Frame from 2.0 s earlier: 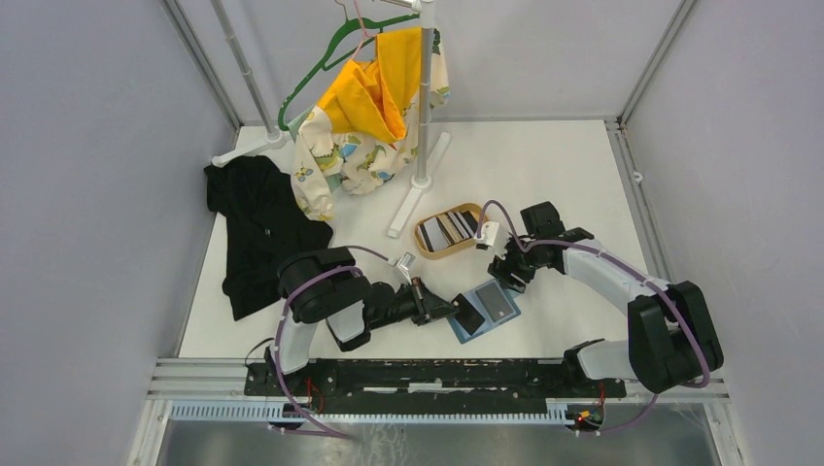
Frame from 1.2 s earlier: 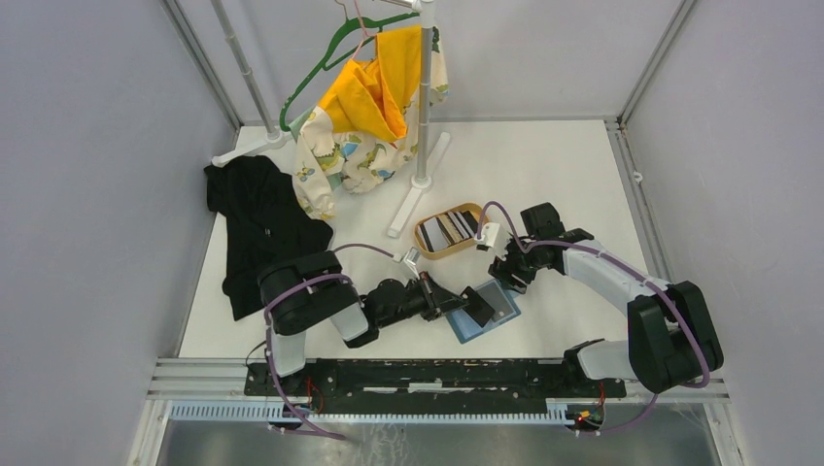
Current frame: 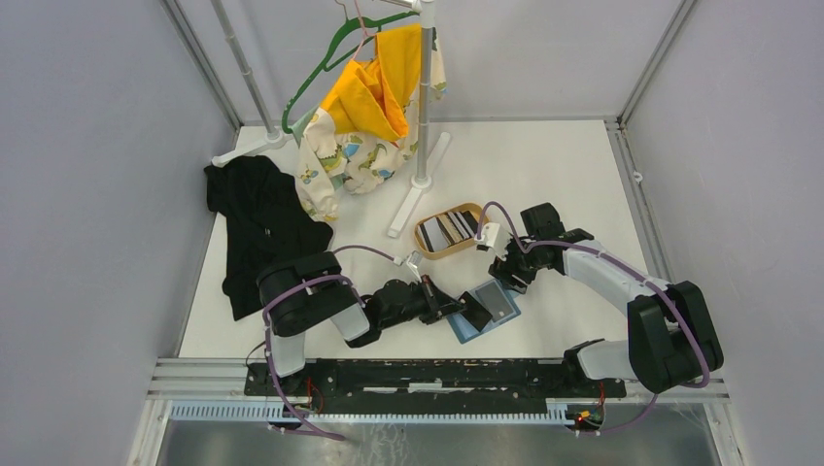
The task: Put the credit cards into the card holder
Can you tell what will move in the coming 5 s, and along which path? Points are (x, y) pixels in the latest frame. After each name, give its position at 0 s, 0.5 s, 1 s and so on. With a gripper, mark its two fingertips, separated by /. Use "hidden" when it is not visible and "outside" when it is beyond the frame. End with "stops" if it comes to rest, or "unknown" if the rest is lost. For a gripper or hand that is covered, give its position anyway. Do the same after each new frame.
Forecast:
black credit card: (475, 310) (474, 312) (475, 313) (478, 314) (482, 314) (483, 314) (484, 313) (486, 311) (487, 310) (487, 304) (487, 297)
robot's right gripper: (503, 285)/(510, 264) (503, 286)/(510, 264) (503, 286)/(510, 264) (504, 287)/(510, 266) (504, 288)/(510, 267) (503, 289)/(509, 268) (503, 290)/(509, 270) (503, 291)/(508, 271) (502, 290)/(507, 271) (491, 285)/(491, 268) (474, 335)/(474, 335)

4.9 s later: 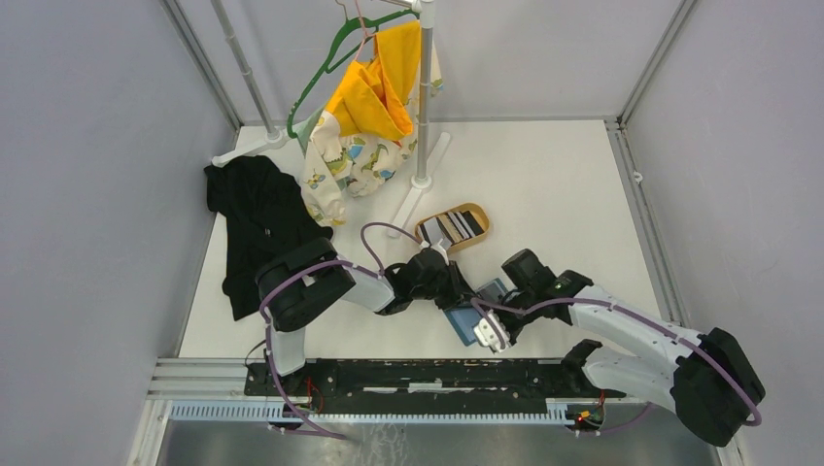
robot's left gripper: (478, 303)/(481, 302) (478, 303)/(481, 302) (478, 303)/(483, 301) (478, 302)/(485, 299) (466, 297)/(476, 294) (436, 275)/(445, 275) (394, 261)/(426, 262) (385, 265)/(416, 266) (374, 254)/(407, 257) (349, 264)/(383, 267) (352, 262)/(386, 265)
robot's right gripper: (476, 332)/(476, 332) (468, 324)/(468, 324) (476, 314)/(476, 314) (485, 308)/(485, 308) (485, 300)/(485, 300) (493, 336)/(493, 336) (490, 335)/(490, 335) (478, 319)/(478, 319) (457, 223)/(463, 187) (454, 212)/(467, 196) (454, 225)/(468, 218)

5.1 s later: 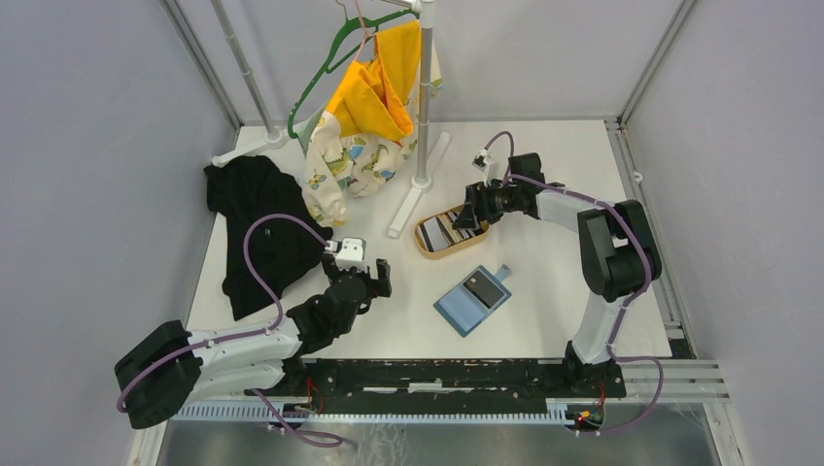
robot's right gripper: (454, 225)/(468, 218) (450, 223)/(465, 219) (444, 224)/(459, 220) (440, 225)/(451, 223) (446, 227)/(459, 222) (446, 229)/(459, 225) (443, 231)/(455, 228) (439, 231)/(449, 230) (437, 237)/(447, 237) (441, 234)/(449, 234) (447, 229)/(455, 229)

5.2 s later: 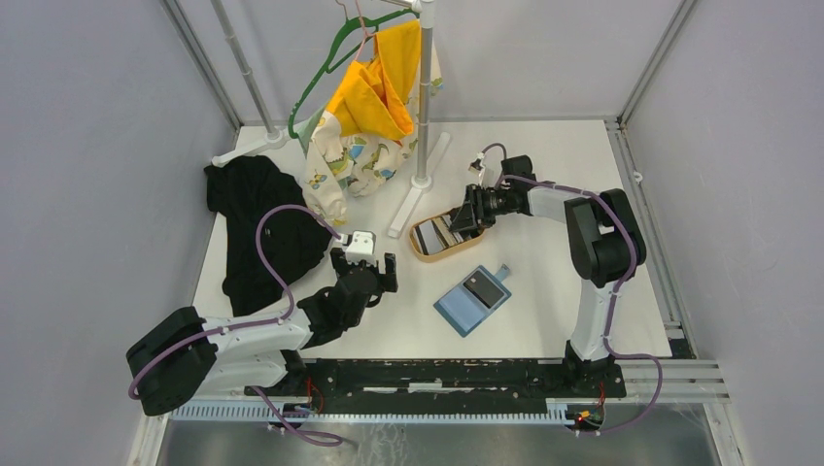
black credit card: hidden (461, 224) (464, 223) (467, 214) (470, 201) (466, 210) (456, 240) (447, 267) (443, 282) (443, 290) (450, 284)
robot's left gripper: (359, 258)/(393, 261) (359, 258)/(393, 261) (360, 257)/(393, 261) (359, 258)/(393, 262) (358, 256)/(393, 260) (405, 253)/(429, 264) (418, 260)/(436, 274) (438, 262)/(444, 268) (442, 278)/(442, 278) (440, 294)/(440, 294) (445, 298)/(445, 298)
robot's right gripper: (451, 229)/(456, 229) (453, 228)/(458, 228) (459, 226)/(462, 226) (466, 221)/(466, 221) (476, 208)/(476, 208) (474, 212)/(474, 212) (464, 254)/(464, 254) (456, 264)/(456, 264) (457, 261)/(453, 235) (460, 297)/(452, 276) (454, 292)/(450, 283)

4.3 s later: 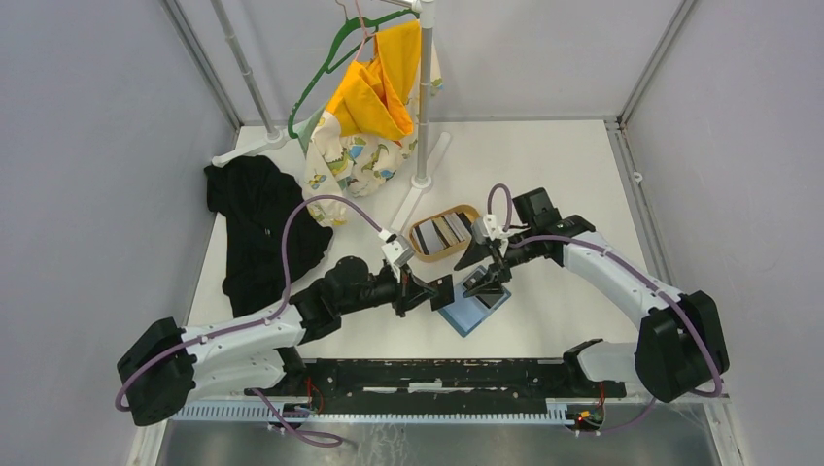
black credit card: (440, 292) (447, 286) (455, 281) (462, 275) (471, 266) (481, 258) (480, 262) (477, 272) (476, 279) (477, 282) (479, 285)
robot's left gripper: (437, 292)/(437, 292) (444, 298)/(444, 298) (445, 297)/(446, 297) (417, 282)/(433, 291) (458, 318)/(478, 334) (468, 319)/(481, 335) (453, 317)/(460, 325) (423, 314)/(434, 324) (410, 292)/(439, 305) (421, 294)/(445, 303) (429, 297)/(449, 303)
robot's right gripper: (463, 293)/(454, 269) (455, 294)/(450, 282) (452, 288)/(452, 288) (467, 262)/(467, 262) (482, 250)/(482, 250) (485, 247)/(485, 247) (485, 247)/(485, 247) (481, 269)/(481, 269) (483, 264)/(483, 264) (487, 268)/(487, 268) (486, 272)/(486, 272)

